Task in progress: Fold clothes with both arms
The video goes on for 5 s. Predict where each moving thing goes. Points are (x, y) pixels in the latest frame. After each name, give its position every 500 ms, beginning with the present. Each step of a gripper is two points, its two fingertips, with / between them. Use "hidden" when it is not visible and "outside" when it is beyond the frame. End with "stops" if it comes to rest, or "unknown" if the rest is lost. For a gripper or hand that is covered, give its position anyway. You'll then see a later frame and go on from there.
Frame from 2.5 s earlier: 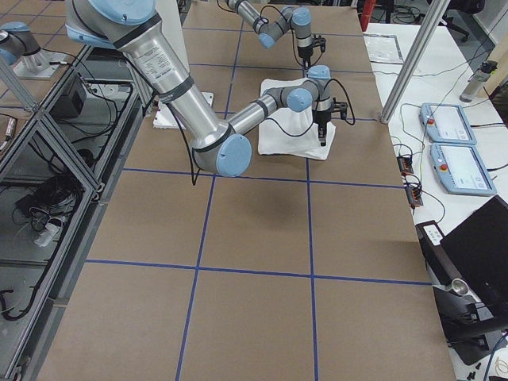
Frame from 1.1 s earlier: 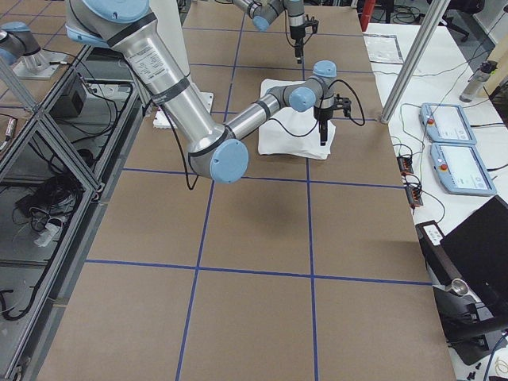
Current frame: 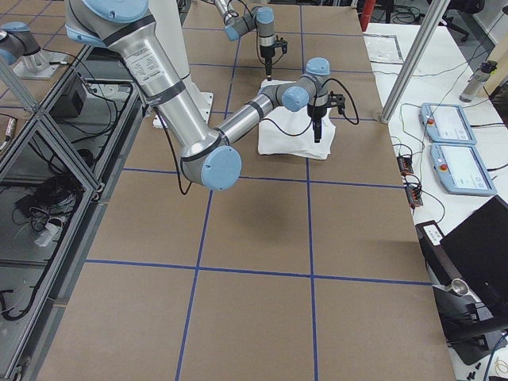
white garment: (296, 119) (296, 119) (296, 118) (295, 109) (295, 100) (295, 92) (300, 91) (305, 90) (310, 90) stops
robot's left gripper: (269, 75)/(269, 83) (266, 80)/(265, 88) (266, 85)/(266, 89) (266, 83)/(266, 83) (280, 64)/(280, 64) (315, 57)/(315, 57) (332, 56)/(331, 57) (328, 48)/(325, 57) stops
robot's right gripper: (315, 128)/(317, 142) (315, 128)/(317, 142) (315, 128)/(317, 142) (315, 128)/(317, 142) (315, 126)/(316, 141) (314, 124)/(315, 139) (310, 116)/(310, 130) (302, 100)/(296, 111) (290, 105)/(282, 114) (286, 113)/(280, 121) (283, 118)/(282, 119)

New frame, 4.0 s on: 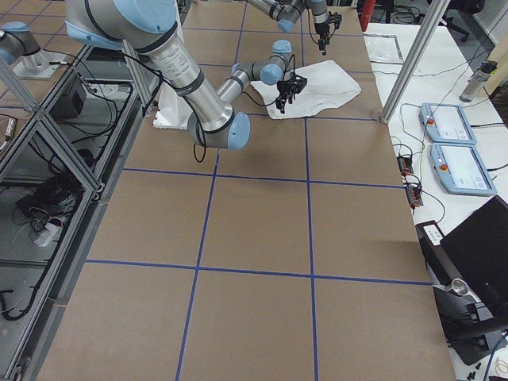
robot's right gripper: (290, 105)/(283, 114) (286, 113)/(280, 121) (283, 118)/(282, 119) (281, 113)/(281, 113) (278, 113)/(278, 113) (272, 114)/(270, 117) (269, 108)/(260, 118) (268, 111)/(258, 121) (269, 114)/(262, 121) (269, 116)/(265, 120) (272, 116)/(271, 117)

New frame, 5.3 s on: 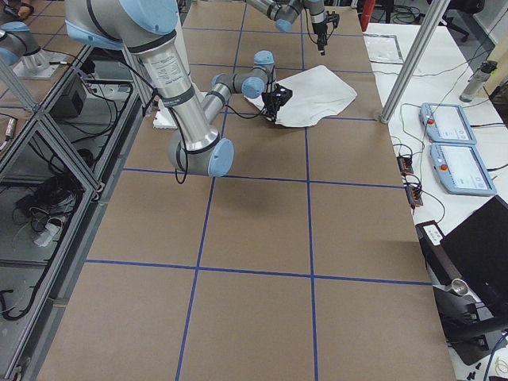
white garment: (302, 97) (295, 104) (289, 108) (283, 109) stops
robot's left gripper: (325, 47)/(323, 57) (322, 48)/(319, 56) (319, 49)/(317, 57) (305, 58)/(303, 64) (271, 66)/(271, 71) (246, 75)/(248, 79) (238, 83)/(240, 85) (234, 88)/(236, 91) (232, 91)/(233, 93) stops
robot's right gripper: (275, 121)/(274, 122) (256, 125)/(255, 126) (236, 117)/(235, 117) (243, 112)/(238, 119) (248, 108)/(241, 121) (247, 110)/(240, 125) (247, 110)/(240, 126) (247, 110)/(240, 126) (247, 111)/(240, 126) (246, 114)/(238, 128) (240, 117)/(229, 129)

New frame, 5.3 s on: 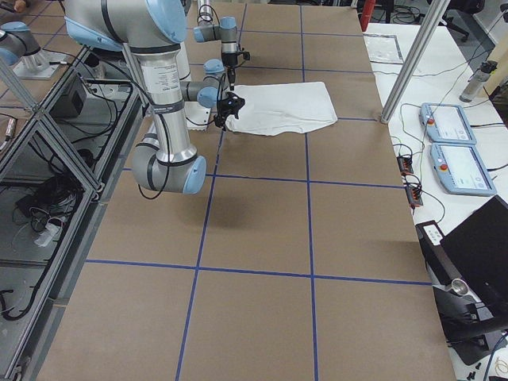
white garment: (282, 109) (282, 109) (282, 109) (282, 109) (282, 109) (282, 109) (282, 109) (280, 108) (275, 107) (270, 105) (271, 104)
robot's left gripper: (232, 92)/(232, 92) (232, 92)/(232, 92) (232, 92)/(232, 92) (232, 92)/(232, 92) (232, 92)/(232, 92) (232, 92)/(232, 92) (232, 92)/(232, 92) (232, 92)/(232, 92) (231, 89)/(231, 89) (226, 76)/(226, 76) (229, 61)/(229, 61)
robot's right gripper: (237, 120)/(225, 131) (234, 122)/(224, 131) (233, 123)/(224, 131) (232, 123)/(225, 130) (233, 122)/(226, 129) (233, 123)/(227, 129) (233, 124)/(227, 130) (231, 127)/(230, 127) (232, 123)/(232, 123) (228, 108)/(228, 108) (233, 96)/(233, 96)

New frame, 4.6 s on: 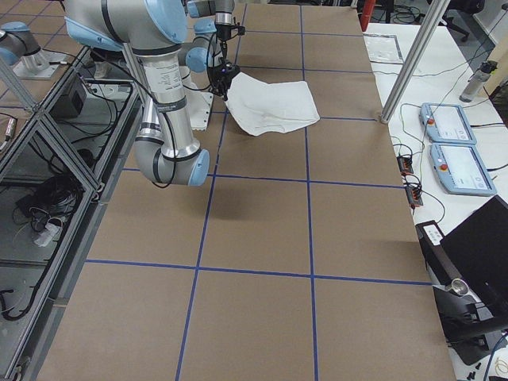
white garment: (269, 105) (272, 104) (276, 103) (284, 101) (288, 99) stops
robot's left gripper: (223, 70)/(223, 70) (238, 60)/(238, 60) (276, 62)/(276, 62) (301, 72)/(301, 72) (309, 73)/(309, 77) (309, 58)/(306, 66) (310, 52)/(306, 60) (310, 52)/(306, 60) (309, 52)/(306, 59) (309, 49)/(305, 56) (311, 27)/(305, 36)
robot's right gripper: (226, 101)/(226, 101) (242, 95)/(242, 95) (275, 92)/(275, 92) (298, 98)/(298, 99) (306, 107)/(305, 108) (306, 99)/(302, 107) (299, 98)/(293, 108) (305, 106)/(301, 115) (329, 111)/(324, 119) (339, 103)/(337, 114) (347, 116)/(352, 131)

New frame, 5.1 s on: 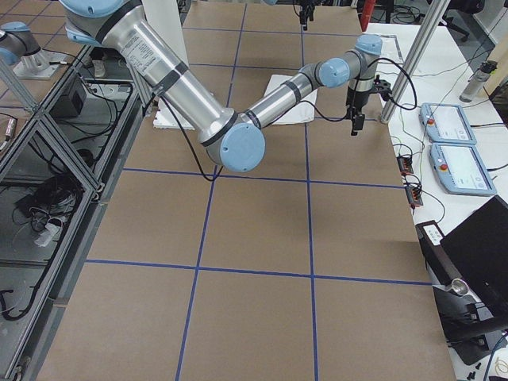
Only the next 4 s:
robot's left gripper: (311, 23)/(305, 32) outside/(296, 1) outside outside stops
robot's right gripper: (347, 121)/(353, 136) (330, 176)/(341, 197) (277, 219)/(284, 245) (262, 229)/(267, 256) stops

